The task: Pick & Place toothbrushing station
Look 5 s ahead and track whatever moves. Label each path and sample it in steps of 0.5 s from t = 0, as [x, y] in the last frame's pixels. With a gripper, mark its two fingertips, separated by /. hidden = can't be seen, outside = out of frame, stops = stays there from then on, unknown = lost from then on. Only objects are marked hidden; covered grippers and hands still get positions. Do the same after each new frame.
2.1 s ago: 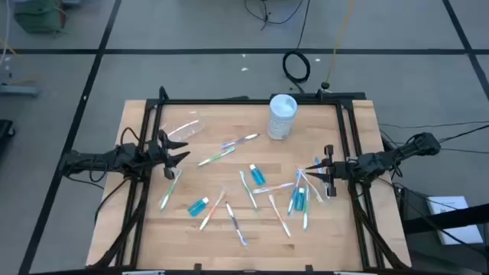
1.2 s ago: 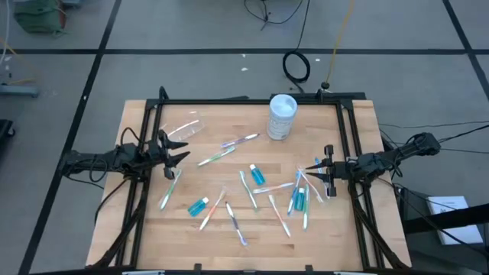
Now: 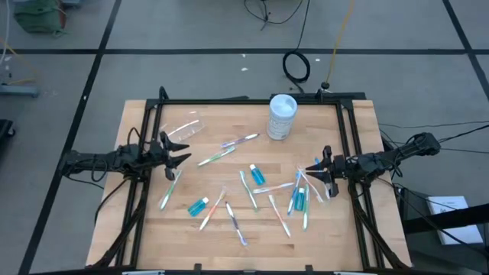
green and white toothbrush: [171, 189] [171, 189] [171, 189] [171, 189] [170, 191] [170, 192] [170, 192] [170, 192] [170, 192] [168, 189] [170, 177]
robot's left gripper: [190, 147]/[192, 155] [189, 149]/[191, 156] [184, 153]/[189, 159] [179, 163]/[185, 167] [170, 170]/[176, 174] [172, 177]/[178, 180] [172, 180]/[177, 185] [173, 178]/[177, 183] [172, 178]/[178, 183] [170, 183]/[175, 186] [178, 182]/[178, 183]

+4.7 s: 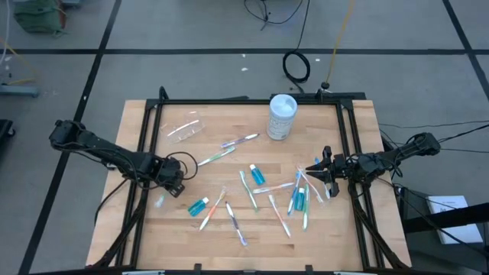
green and white toothbrush: [167, 188] [172, 169] [173, 147] [164, 119] [164, 122] [165, 124] [166, 122] stops
robot's left gripper: [172, 183]/[173, 184] [192, 176]/[192, 177] [202, 133]/[202, 133] [167, 107]/[168, 107] [168, 114]/[168, 114] [176, 120]/[178, 120] [167, 117]/[175, 118] [168, 117]/[176, 118] [192, 136]/[197, 140] [207, 180]/[205, 186] [210, 196]/[211, 205]

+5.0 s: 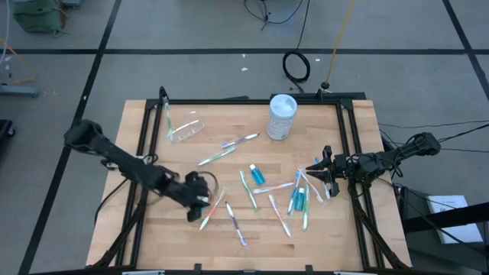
small blue mouthwash bottle: [198, 207] [196, 207] [195, 205] [195, 194] [187, 160] [176, 125] hidden hidden hidden hidden hidden
robot's left gripper: [210, 196]/[211, 205] [205, 194]/[209, 202] [201, 195]/[204, 202] [206, 190]/[208, 194] [206, 143]/[209, 147] [185, 111]/[190, 113] [176, 109]/[180, 110] [173, 114]/[177, 114] [175, 113]/[180, 114] [174, 112]/[179, 113] [187, 111]/[192, 113]

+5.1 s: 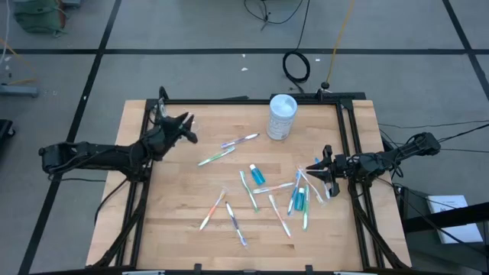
green and white toothbrush: [216, 157] [216, 157] [216, 157] [216, 157] [216, 157] [216, 157] [216, 157] [217, 157] [217, 156] [213, 143] [202, 124]
robot's left gripper: [190, 113]/[195, 116] [206, 139]/[208, 144] [208, 152]/[210, 158] [208, 152]/[210, 157] [208, 151]/[210, 157] [210, 157]/[211, 163] [221, 155]/[224, 160] [219, 154]/[222, 158] [221, 157]/[222, 158] [218, 135]/[218, 135] [204, 118]/[204, 118]
robot's right gripper: [306, 174]/[306, 171] [313, 166]/[313, 163] [306, 163]/[306, 160] [302, 159]/[302, 155] [268, 178]/[268, 171] [253, 170]/[254, 165] stops

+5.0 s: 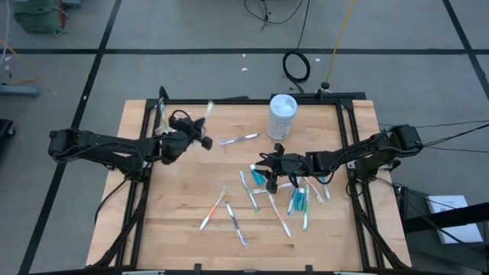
green and white toothbrush: [202, 124] [189, 102] [190, 99] [190, 103] [191, 107] [192, 110] [192, 113] [192, 115] [194, 117] stops
robot's left gripper: [204, 118]/[204, 118] [190, 95]/[190, 95] [191, 90]/[191, 90] [191, 93]/[191, 93] [193, 100]/[193, 100] [192, 106]/[192, 106] [193, 107]/[193, 107] [193, 112]/[193, 112] [192, 114]/[195, 115] [199, 115]/[206, 118] [222, 164]/[223, 170]

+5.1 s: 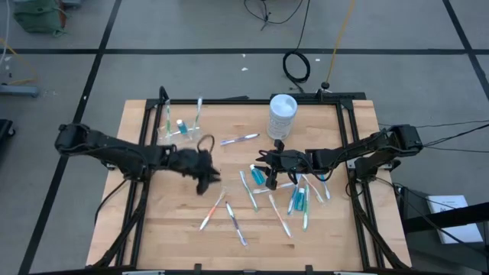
orange and white toothbrush: [212, 209] [212, 209] [213, 210] [210, 203] [195, 185] [174, 151] [158, 128] [158, 123] [159, 119] [164, 119] [166, 122]
robot's left gripper: [220, 176]/[221, 181] [217, 194]/[218, 200] [220, 197]/[221, 203] [219, 198]/[219, 199] [217, 180]/[217, 180] [196, 135]/[196, 135] [166, 109]/[166, 109] [155, 109]/[155, 109] [153, 104]/[153, 104] [161, 105]/[161, 105] [169, 112]/[169, 112]
robot's right gripper: [254, 166]/[255, 160] [253, 156]/[254, 151] stops

